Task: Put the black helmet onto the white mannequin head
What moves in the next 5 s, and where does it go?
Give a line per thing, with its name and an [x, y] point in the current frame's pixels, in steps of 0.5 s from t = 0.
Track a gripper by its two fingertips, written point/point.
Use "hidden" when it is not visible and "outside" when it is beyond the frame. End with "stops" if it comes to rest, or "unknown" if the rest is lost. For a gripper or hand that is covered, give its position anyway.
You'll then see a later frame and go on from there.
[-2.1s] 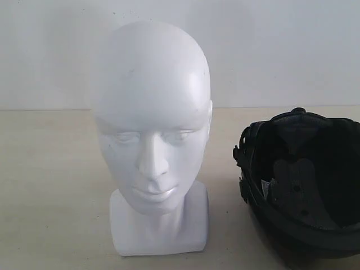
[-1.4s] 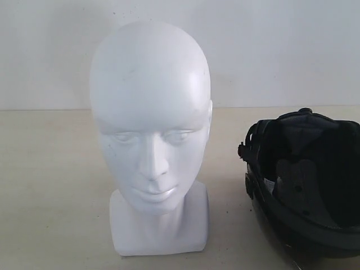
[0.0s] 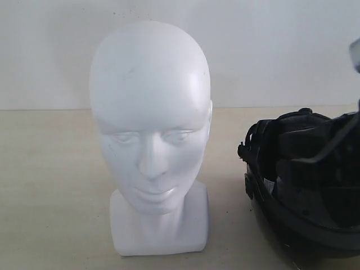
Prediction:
black helmet with tinted visor: [314, 184] [314, 184] [314, 184] [314, 184] [314, 184] [316, 184] [324, 183] [330, 172] [337, 130] [358, 94] [359, 68]
right gripper: [277, 168]/[280, 141] [246, 138]/[259, 155] [233, 152]/[249, 174] [219, 165]/[240, 192] [208, 168]/[228, 192] [215, 171]/[239, 192] [216, 173]/[252, 191] [220, 166]/[255, 177] [239, 102]/[265, 104] [282, 82]/[301, 67] outside

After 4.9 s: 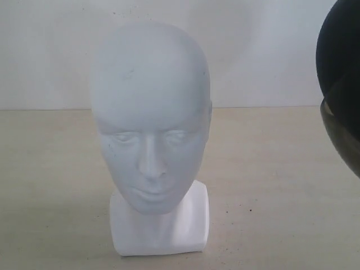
black helmet with tinted visor: [359, 76] [359, 37] hidden [359, 39] [359, 43] [344, 35] [318, 19] [292, 3] [282, 0] [273, 0] [276, 0]

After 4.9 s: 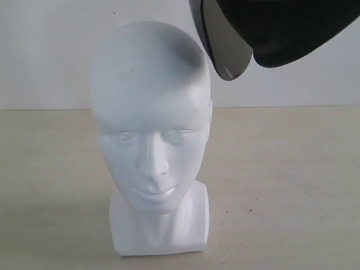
black helmet with tinted visor: [276, 0] hidden [107, 0] [65, 2] [0, 6] [0, 10] [0, 37] [16, 43] [52, 37] [81, 41] [103, 46]
right gripper: outside outside outside outside outside outside outside outside outside [211, 3]/[202, 0] [226, 8]/[218, 3]

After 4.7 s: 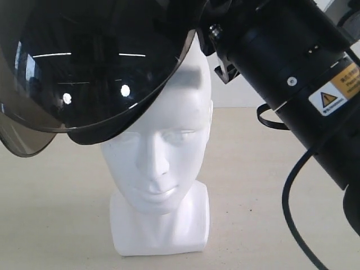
black helmet with tinted visor: [90, 45] [112, 47] [130, 50] [132, 63] [135, 76] [141, 76] [142, 76] [143, 77] [146, 78] [149, 78] [151, 78]
right gripper: [211, 3]/[202, 0] [236, 12]/[227, 5] [257, 25]/[250, 14] [260, 53]/[261, 44] [263, 80]/[273, 73] [267, 90]/[279, 84] [265, 100]/[277, 90] [265, 122]/[273, 99] [261, 139]/[268, 105] [255, 146]/[265, 106] [252, 149]/[263, 106]

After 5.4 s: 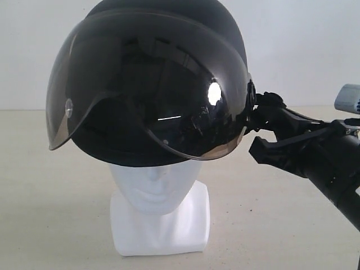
black helmet with tinted visor: [151, 78] [151, 78] [150, 80] [147, 81] [146, 82] [146, 82] [146, 82] [146, 82] [147, 84] [147, 88] [149, 92]
right gripper: [251, 148]/[263, 105] [251, 148]/[262, 108] [249, 156]/[256, 118] [253, 166]/[254, 141] [261, 159]/[254, 136] [286, 125]/[264, 99] outside outside outside [110, 18]/[100, 5] [112, 26]/[101, 11]

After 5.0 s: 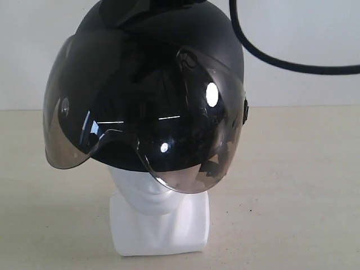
right gripper: [112, 26]/[101, 11] [110, 18]/[100, 3] outside outside outside outside outside outside [116, 4]/[101, 1] [117, 15]/[103, 6] [118, 26]/[104, 11]

